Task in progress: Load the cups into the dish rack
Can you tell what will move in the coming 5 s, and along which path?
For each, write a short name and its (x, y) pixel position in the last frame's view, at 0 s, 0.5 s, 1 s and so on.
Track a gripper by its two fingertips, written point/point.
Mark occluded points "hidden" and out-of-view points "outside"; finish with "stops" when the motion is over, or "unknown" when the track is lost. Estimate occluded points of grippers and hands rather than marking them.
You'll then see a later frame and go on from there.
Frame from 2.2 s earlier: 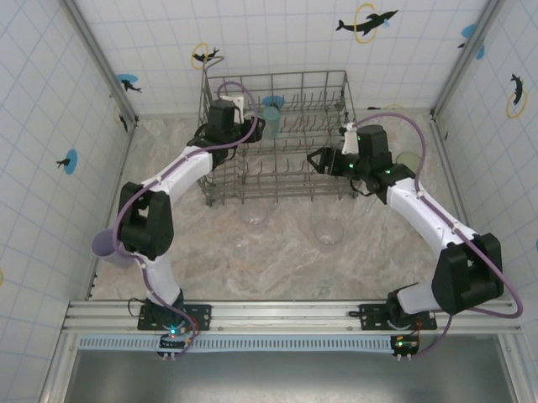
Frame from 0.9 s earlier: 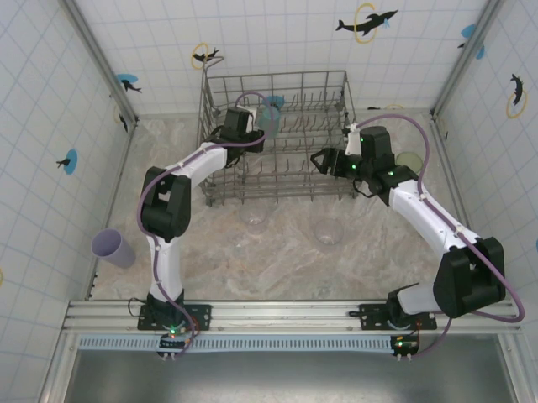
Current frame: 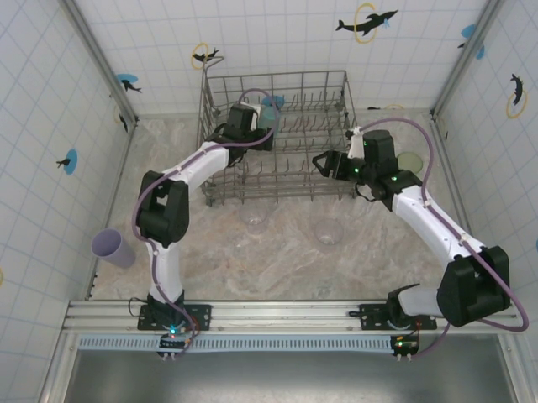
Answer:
robot's left gripper: (246, 132)/(272, 136) (239, 113)/(268, 114) (202, 127)/(232, 117) (175, 145)/(203, 126) (154, 171)/(182, 150) (124, 198)/(147, 171) (109, 223)/(125, 192) (107, 237)/(119, 206) (108, 242)/(116, 216) (113, 232)/(116, 222) (113, 222)/(113, 221)
robot's right gripper: (314, 160)/(333, 163) (313, 161)/(336, 166) (313, 161)/(336, 166) (314, 162)/(337, 166) (313, 168)/(335, 172) (310, 174)/(333, 177) stops

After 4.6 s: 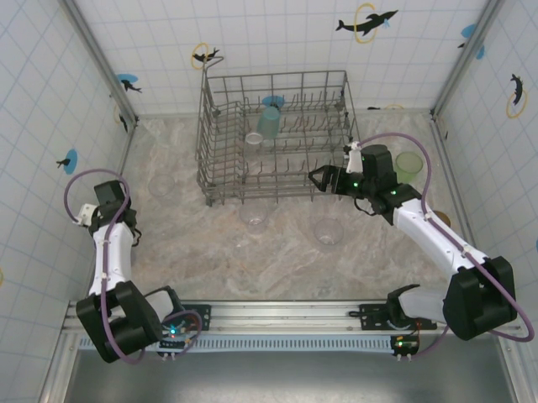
purple cup: hidden hidden hidden hidden (132, 149) (145, 142) (162, 133) (178, 124) (214, 122) (252, 125) (271, 128)
robot's left gripper: (114, 230)/(115, 225) (115, 220)/(115, 219) (120, 199)/(121, 198) (115, 173)/(115, 172) (126, 155)/(126, 155) (135, 143)/(135, 143) (153, 135)/(154, 135) (169, 127)/(169, 126) (201, 119)/(201, 119) (243, 127)/(243, 127) (260, 127)/(261, 127)
robot's right gripper: (310, 175)/(332, 179) (309, 175)/(332, 179) (306, 177)/(329, 180) (301, 180)/(325, 183) (300, 181)/(324, 183) (297, 179)/(320, 182) (296, 176)/(318, 179) (295, 171)/(318, 176) (291, 152)/(312, 159) (288, 124)/(299, 139) (292, 118)/(298, 138)

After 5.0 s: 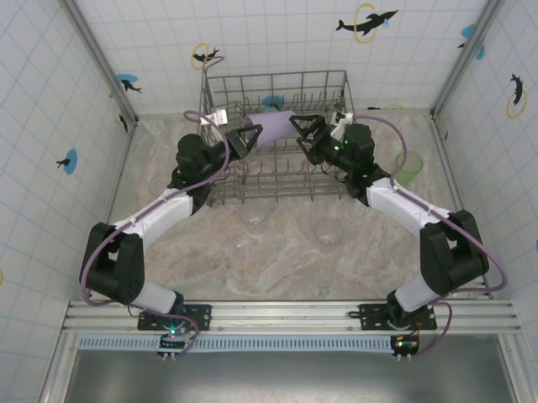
purple cup: (271, 128) (280, 123) (283, 129) (285, 127) (295, 115) (301, 106) (306, 99) (304, 101) (302, 103) (303, 106) (300, 112)
robot's left gripper: (261, 127)/(261, 127) (269, 122)/(269, 122) (271, 131)/(272, 131) (272, 130)/(272, 130) (265, 129)/(274, 126) (251, 126)/(269, 120) (242, 126)/(264, 121) (233, 127)/(255, 119) stops
robot's right gripper: (292, 118)/(298, 138) (291, 114)/(294, 136) (296, 111)/(296, 131) (300, 112)/(299, 127) (311, 94)/(311, 108) (311, 87)/(321, 98) (310, 79)/(328, 84) (297, 81)/(317, 80) (293, 87)/(313, 84) (297, 91)/(316, 88) (295, 99)/(314, 98)

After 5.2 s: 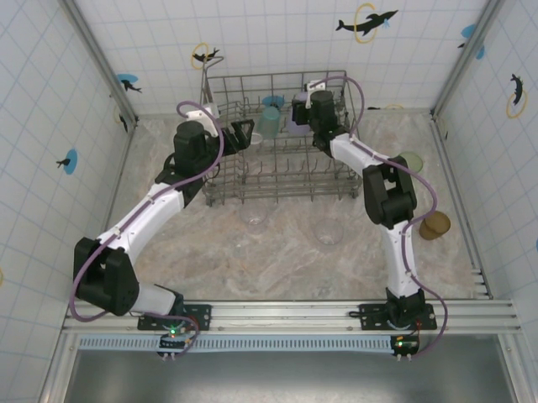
robot's left gripper: (230, 129)/(252, 123) (230, 131)/(252, 125) (230, 130)/(251, 122) (226, 136)/(247, 128) (226, 146)/(246, 137) (225, 151)/(245, 142) (222, 151)/(242, 142) (221, 154)/(242, 144) stops
robot's right gripper: (294, 101)/(312, 99) (291, 107)/(308, 105) (285, 107)/(312, 105) (293, 83)/(323, 82) (334, 75)/(366, 78) (380, 98)/(411, 108) (389, 124)/(415, 134) (390, 152)/(407, 158) (388, 160)/(402, 165) (393, 164)/(394, 165) (393, 162)/(394, 163)

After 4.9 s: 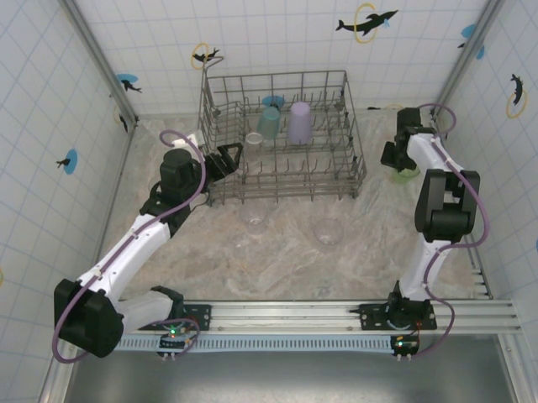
green translucent cup: (405, 168) (406, 161) hidden (369, 120) (336, 115) (327, 114) (327, 114) (328, 115) (330, 115) (333, 110) (337, 105)
robot's left gripper: (221, 156)/(240, 146) (221, 156)/(240, 146) (222, 152)/(242, 141) (229, 141)/(248, 130) (240, 129)/(257, 117) (255, 124)/(267, 109) (286, 113)/(295, 98) (302, 113)/(310, 97) (311, 111)/(318, 95) (322, 114)/(329, 101) (326, 108)/(332, 98)
robot's right gripper: (393, 163)/(394, 163) (393, 148)/(394, 148) (386, 123)/(387, 123) (357, 116)/(359, 117) (333, 111)/(333, 111) (328, 109)/(328, 109) (329, 109)/(329, 109) (335, 109)/(335, 109) stops

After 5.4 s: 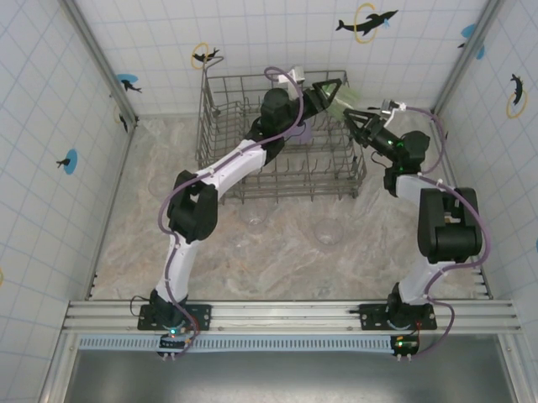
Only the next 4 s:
green translucent cup: (340, 102) (337, 104) (333, 107) (336, 111) (315, 118) hidden hidden hidden hidden
robot's left gripper: (330, 90)/(340, 83) (322, 97)/(337, 95) (321, 94)/(338, 94) (330, 105)/(349, 109) (303, 99)/(325, 104) (272, 111)/(293, 114) (277, 112)/(297, 115) (283, 121)/(303, 124) (286, 125)/(305, 128)
robot's right gripper: (346, 110)/(344, 115) (362, 115)/(370, 119) (370, 120)/(381, 125) (367, 126)/(379, 131) (364, 131)/(377, 135) (361, 134)/(374, 139) (360, 134)/(374, 139) (359, 137)/(373, 142) (359, 139)/(373, 144)

